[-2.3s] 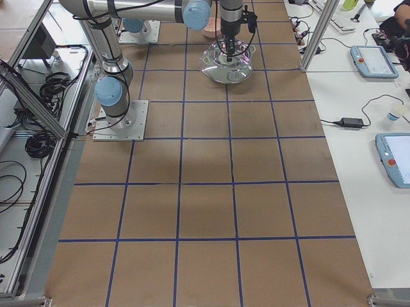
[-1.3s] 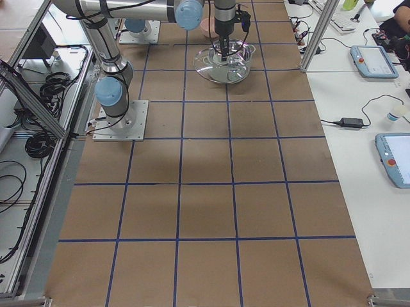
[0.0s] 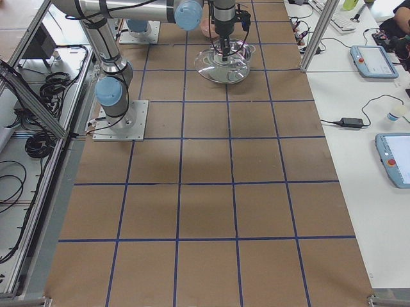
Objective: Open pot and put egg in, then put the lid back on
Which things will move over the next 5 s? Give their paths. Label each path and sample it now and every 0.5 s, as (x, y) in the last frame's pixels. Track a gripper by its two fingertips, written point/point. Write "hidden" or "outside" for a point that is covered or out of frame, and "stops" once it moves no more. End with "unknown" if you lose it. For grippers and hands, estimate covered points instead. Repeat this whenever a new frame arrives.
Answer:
robot's left gripper: (210, 18)/(211, 26) (211, 20)/(209, 27) (210, 24)/(205, 31) (210, 25)/(205, 32) (212, 26)/(205, 32) (215, 27)/(206, 33) (216, 29)/(207, 34) (216, 29)/(207, 34) (215, 30)/(207, 34) stops

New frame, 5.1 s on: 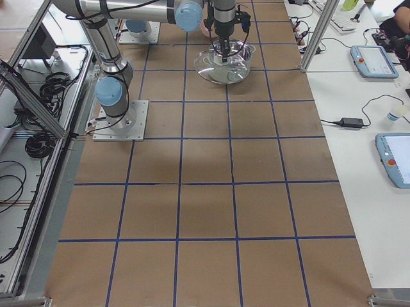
brown egg: hidden hidden hidden hidden hidden hidden (234, 41) (232, 45) (231, 49) (230, 54) (230, 54)
robot's left gripper: (213, 32)/(209, 34) (216, 28)/(211, 31) (222, 21)/(218, 24) (231, 17)/(230, 21) (234, 28)/(234, 32) (233, 35)/(233, 40) (231, 42)/(230, 47) (228, 45)/(228, 51) (228, 46)/(228, 51) (231, 38)/(230, 48) (232, 19)/(232, 28)

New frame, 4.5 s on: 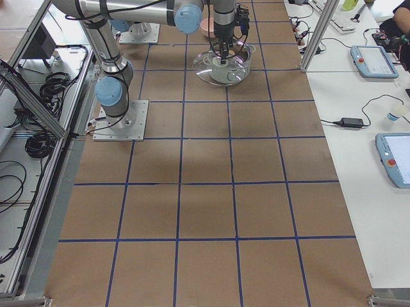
glass pot lid: (219, 67) (220, 61) (225, 55) (235, 48) (233, 48) (231, 48) (231, 50) stops
robot's left gripper: (232, 37)/(231, 47) (232, 17)/(231, 26) outside outside outside outside stops
robot's right gripper: (222, 56)/(224, 63) (222, 52)/(223, 60) (227, 37)/(228, 44) (238, 36)/(239, 43) (234, 36)/(235, 43) (232, 38)/(233, 45) stops

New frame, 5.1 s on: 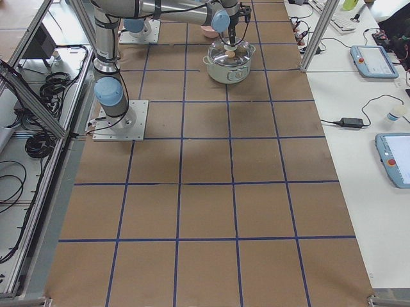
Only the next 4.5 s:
robot's right gripper: (232, 39)/(233, 47) (236, 36)/(236, 45) (242, 33)/(241, 42) (238, 36)/(237, 47) (231, 47)/(232, 58) (228, 51)/(229, 63) stops

